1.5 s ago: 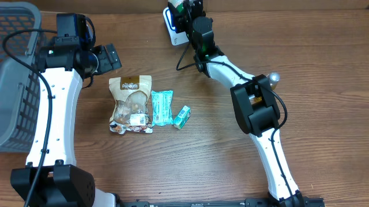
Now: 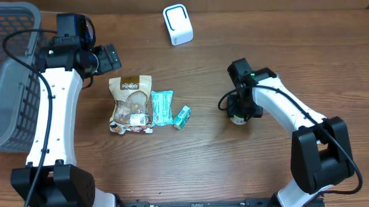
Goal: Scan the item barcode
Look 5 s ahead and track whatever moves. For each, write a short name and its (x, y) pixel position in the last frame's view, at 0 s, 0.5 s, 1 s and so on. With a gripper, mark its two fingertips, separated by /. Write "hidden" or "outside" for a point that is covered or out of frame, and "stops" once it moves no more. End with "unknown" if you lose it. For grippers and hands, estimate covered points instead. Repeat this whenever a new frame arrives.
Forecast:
robot's right gripper: (232, 114)/(249, 114) (228, 116)/(254, 116) (198, 81)/(224, 81) (172, 100)/(197, 104) (166, 107)/(192, 112) (170, 106)/(195, 112) (180, 106)/(200, 112) (180, 105)/(200, 111) (180, 106)/(201, 112) stops

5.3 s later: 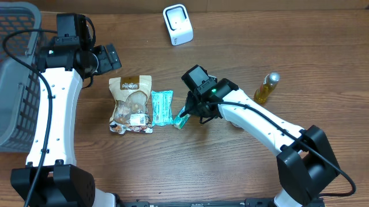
robot's right gripper: (194, 109)/(197, 110) (200, 116)/(200, 116) (201, 122)/(201, 122) (185, 120)/(185, 120) (184, 114)/(185, 114) (180, 109)/(182, 109) (187, 102)/(189, 103) (194, 116)/(197, 117) (179, 115)/(184, 116) (178, 113)/(183, 114) (174, 113)/(179, 114)

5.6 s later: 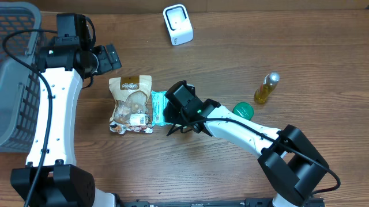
small teal tissue pack: hidden (182, 118) (182, 118) (182, 118) (183, 117) (178, 109) (177, 101) (182, 101) (182, 102) (182, 101) (181, 97)
robot's right gripper: (166, 114)/(177, 115) (165, 115)/(176, 115) (179, 116)/(196, 116) (185, 118)/(192, 118) (190, 119)/(190, 119) (192, 118)/(192, 118) (186, 101)/(186, 101) (191, 103)/(191, 103) (191, 102)/(191, 102) (191, 103)/(191, 103) (188, 99)/(188, 99)

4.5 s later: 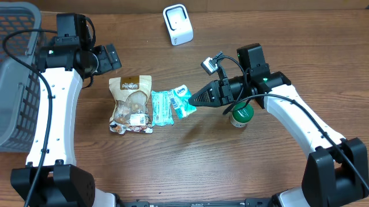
small teal tissue pack: (182, 101) (181, 97) (183, 100) hidden hidden (213, 66) (212, 63) (212, 63) (212, 65) (209, 73) (203, 87)
robot's right gripper: (191, 103)/(191, 103) (188, 99)/(188, 99) (190, 102)/(190, 102) (205, 99)/(205, 99) (210, 95)/(210, 95) (218, 34)/(218, 34) (201, 36)/(222, 29) (213, 43)/(234, 47) (208, 58)/(218, 62) (214, 77)/(219, 78) (202, 88)/(209, 87)

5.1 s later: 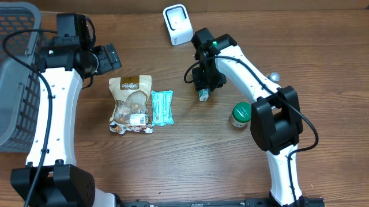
small teal tissue pack: (202, 89) (202, 89) (202, 89) (202, 89) (195, 87) (188, 84) (186, 84) stops
robot's right gripper: (198, 89)/(209, 87) (201, 74)/(215, 74) (222, 82)/(223, 83) (210, 90)/(210, 90) (194, 89)/(196, 89) (186, 83)/(202, 85) (184, 78)/(202, 84) (187, 82)/(199, 88) (189, 82)/(197, 88) (189, 82)/(196, 88) (186, 78)/(197, 87)

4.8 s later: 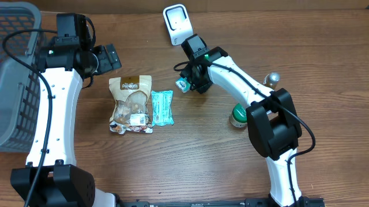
small teal tissue pack: (184, 83) (184, 83) (185, 83) (188, 81) (190, 30) hidden (174, 18) (189, 57) (201, 83) (206, 89) (212, 94)
robot's right gripper: (187, 78)/(197, 87) (187, 79)/(195, 86) (189, 81)/(194, 86) (191, 85)/(191, 85) (195, 11)/(195, 11) (184, 6)/(184, 6) (176, 12)/(176, 12) (196, 26)/(196, 26) (204, 88)/(204, 88) (208, 87)/(208, 87) (203, 88)/(227, 82)

